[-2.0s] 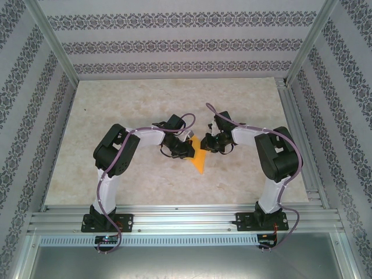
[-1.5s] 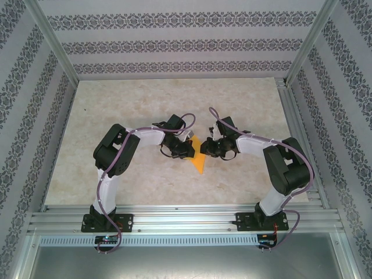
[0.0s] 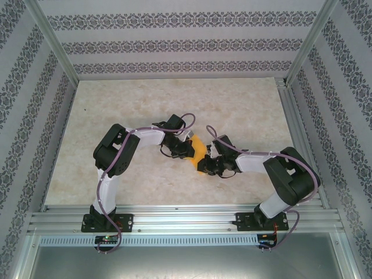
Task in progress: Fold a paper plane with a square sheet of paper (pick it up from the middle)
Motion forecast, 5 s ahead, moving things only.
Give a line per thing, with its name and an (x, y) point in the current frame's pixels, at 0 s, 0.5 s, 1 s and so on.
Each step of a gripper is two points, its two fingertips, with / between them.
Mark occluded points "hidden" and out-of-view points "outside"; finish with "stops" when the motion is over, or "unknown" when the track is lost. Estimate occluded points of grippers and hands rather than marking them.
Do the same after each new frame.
robot's left gripper: (194, 159)/(194, 158) (194, 159)/(194, 158) (190, 156)/(194, 156) (194, 147)/(195, 147) (195, 160)/(195, 159) (193, 161)/(193, 161) (193, 161)/(193, 161) (193, 159)/(194, 158) stops
robot's right gripper: (197, 170)/(198, 171) (196, 173)/(198, 173) (201, 161)/(204, 162) (208, 156)/(212, 158) (204, 153)/(208, 155) (201, 153)/(205, 155) (200, 151)/(204, 153) (200, 152)/(202, 153) (199, 153)/(202, 154) (200, 154)/(202, 155) (198, 161)/(201, 162)

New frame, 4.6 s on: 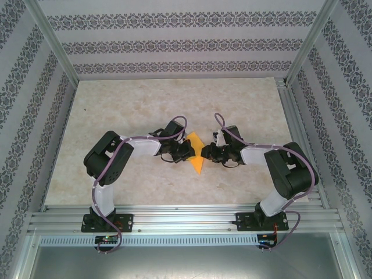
robot's left gripper: (194, 157)/(195, 157) (194, 157)/(195, 157) (193, 156)/(197, 153) (195, 151)/(203, 143) (195, 150)/(203, 143) (195, 151)/(200, 147) (196, 151)/(199, 148) (196, 150)/(197, 150) (195, 151)/(196, 151) (192, 150)/(192, 150) (188, 152)/(189, 152)
robot's right gripper: (200, 155)/(202, 156) (199, 162)/(201, 163) (200, 165)/(201, 165) (199, 164)/(199, 164) (199, 164)/(199, 164) (200, 164)/(200, 164) (200, 164)/(201, 164) (201, 163)/(201, 163) (201, 160)/(204, 160) (199, 157)/(201, 157) (199, 157)/(201, 158)

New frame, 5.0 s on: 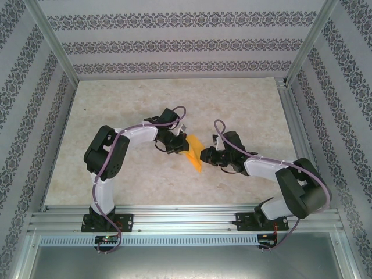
robot's right gripper: (199, 157)/(201, 158) (196, 164)/(200, 164) (197, 166)/(201, 165) (196, 167)/(200, 165) (198, 167)/(199, 166) (198, 168)/(200, 167) (200, 168)/(200, 168) (196, 162)/(201, 161) (192, 161)/(194, 161) (193, 162)/(195, 163) (193, 159)/(194, 160)

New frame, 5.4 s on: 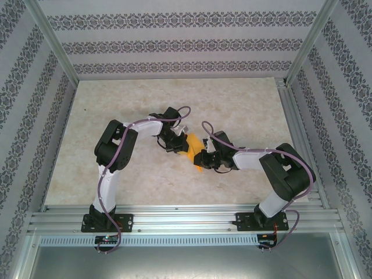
orange folded paper: (193, 150) (193, 150) (192, 149) (191, 149) (190, 149) (190, 148) (189, 146) (188, 146) (188, 144) stops
robot's left gripper: (187, 153)/(187, 153) (187, 153)/(187, 153) (187, 152)/(187, 152) (185, 152)/(186, 152) (184, 151)/(184, 151) (185, 151)/(185, 151) (184, 147)/(184, 147) (182, 148)/(182, 148) (183, 146)/(183, 146) stops

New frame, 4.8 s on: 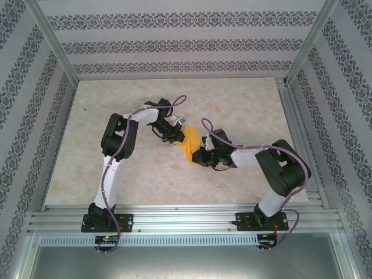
robot's left gripper: (184, 144)/(184, 144) (182, 143)/(182, 143) (182, 143)/(182, 143) (181, 143)/(181, 142) (180, 142)/(180, 142) (180, 142)/(180, 142) (180, 142)/(180, 142) (180, 142)/(180, 142) (180, 142)/(180, 142) (177, 143)/(178, 143) (169, 133)/(173, 131)
robot's right gripper: (191, 160)/(192, 161) (189, 156)/(192, 157) (189, 153)/(189, 153) (187, 155)/(187, 155) (189, 154)/(189, 154) (189, 157)/(189, 157) (186, 158)/(187, 158) (187, 158)/(187, 158) (184, 155)/(185, 155) stops

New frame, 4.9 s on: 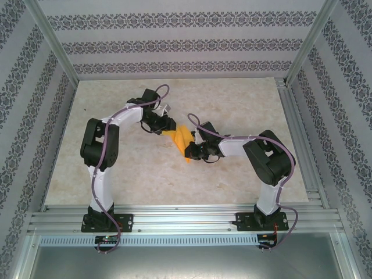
robot's left gripper: (171, 133)/(176, 131) (183, 136)/(184, 136) (186, 140)/(187, 140) (186, 141)/(187, 141) (186, 141)/(187, 141) (186, 141)/(187, 141) (186, 141)/(186, 141) (185, 138)/(185, 138) (184, 135)/(184, 135) (181, 128)/(181, 128) (168, 106)/(169, 106)

